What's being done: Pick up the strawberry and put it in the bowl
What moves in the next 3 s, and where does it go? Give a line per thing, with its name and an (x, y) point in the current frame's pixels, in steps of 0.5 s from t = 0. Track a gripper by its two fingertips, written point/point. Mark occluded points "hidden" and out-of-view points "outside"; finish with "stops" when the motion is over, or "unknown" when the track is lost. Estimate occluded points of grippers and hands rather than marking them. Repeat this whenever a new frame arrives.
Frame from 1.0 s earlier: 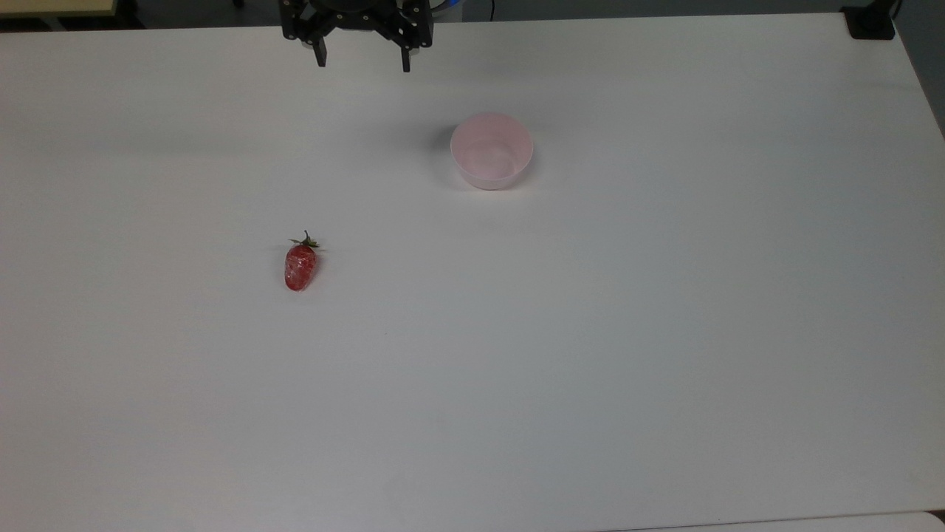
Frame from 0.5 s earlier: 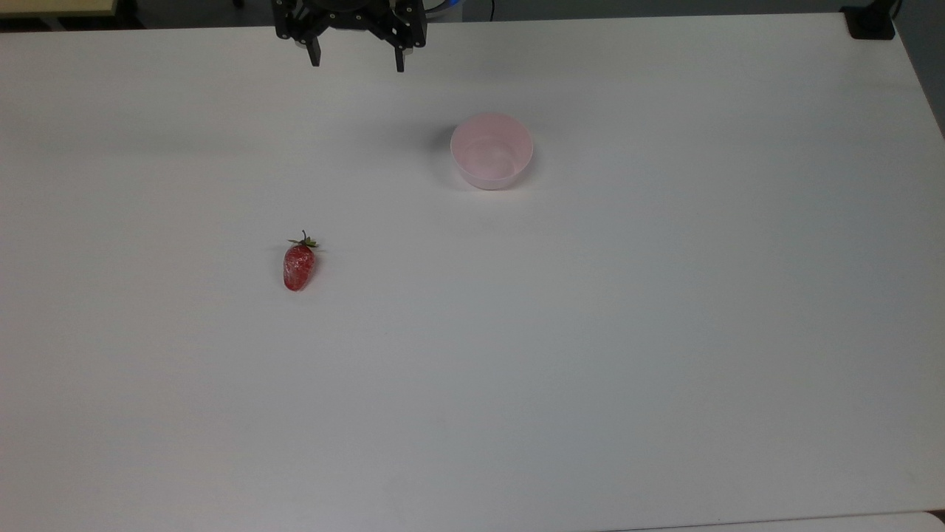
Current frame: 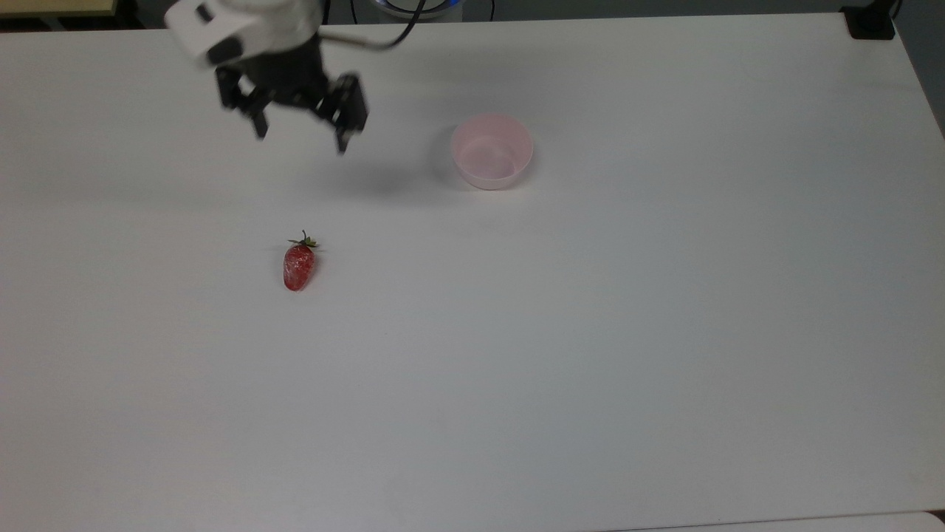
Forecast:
red strawberry: (300, 265) (300, 265) (297, 265) (288, 266) (351, 184) (458, 139) (477, 152)
gripper: (268, 135)/(341, 148) (259, 248)/(319, 266) (272, 265)/(315, 278) (277, 273)/(303, 280) (325, 200)/(355, 204) (457, 148)/(484, 146) (461, 152)/(507, 147)

